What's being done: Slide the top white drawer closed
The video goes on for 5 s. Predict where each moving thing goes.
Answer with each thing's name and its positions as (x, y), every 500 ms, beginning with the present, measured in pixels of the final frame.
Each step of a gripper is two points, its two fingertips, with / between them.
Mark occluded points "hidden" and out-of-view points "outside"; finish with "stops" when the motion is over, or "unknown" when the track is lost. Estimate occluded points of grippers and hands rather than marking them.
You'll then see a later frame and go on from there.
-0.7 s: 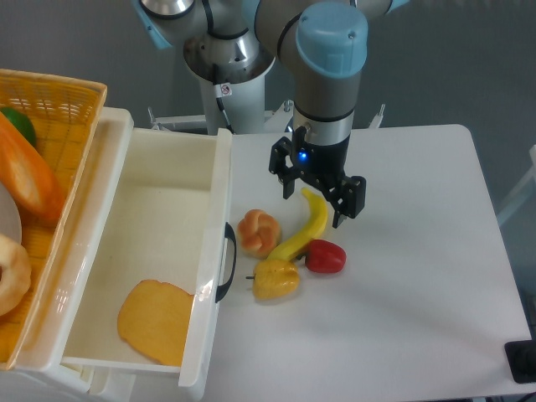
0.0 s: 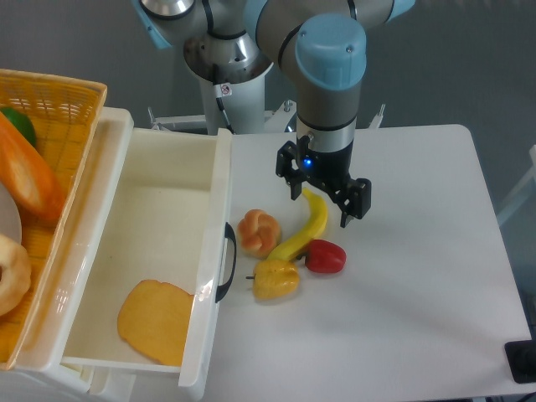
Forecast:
white drawer with black handle: (151, 255) (151, 255) (151, 255) (151, 255) (151, 255) (151, 255) (151, 255) (150, 255) (145, 255) (134, 254) (114, 253)
slice of toast: (157, 322) (157, 322) (157, 322) (157, 322) (157, 322) (157, 322) (157, 322) (156, 321) (151, 321) (139, 321) (119, 320)
gripper: (342, 223)/(297, 197) (348, 225)/(300, 204) (349, 239)/(299, 224) (334, 259)/(284, 249) (318, 268)/(268, 257) (318, 272)/(268, 263) (319, 277)/(269, 275) (309, 280)/(259, 276) (300, 282)/(251, 276) (290, 281)/(240, 275) (272, 283)/(223, 274)

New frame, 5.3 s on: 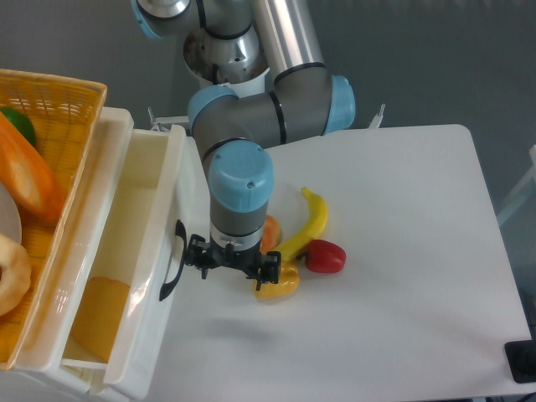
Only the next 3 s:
white drawer with black handle: (100, 252) (80, 250) (73, 250) (67, 249) stops
slice of toast: (106, 319) (85, 317) hidden hidden hidden hidden hidden
gripper: (257, 285)/(208, 274) (236, 286)/(187, 273) (229, 286)/(180, 272) (223, 285)/(175, 270) (219, 285)/(171, 270) (227, 285)/(178, 270) (294, 279)/(247, 256)

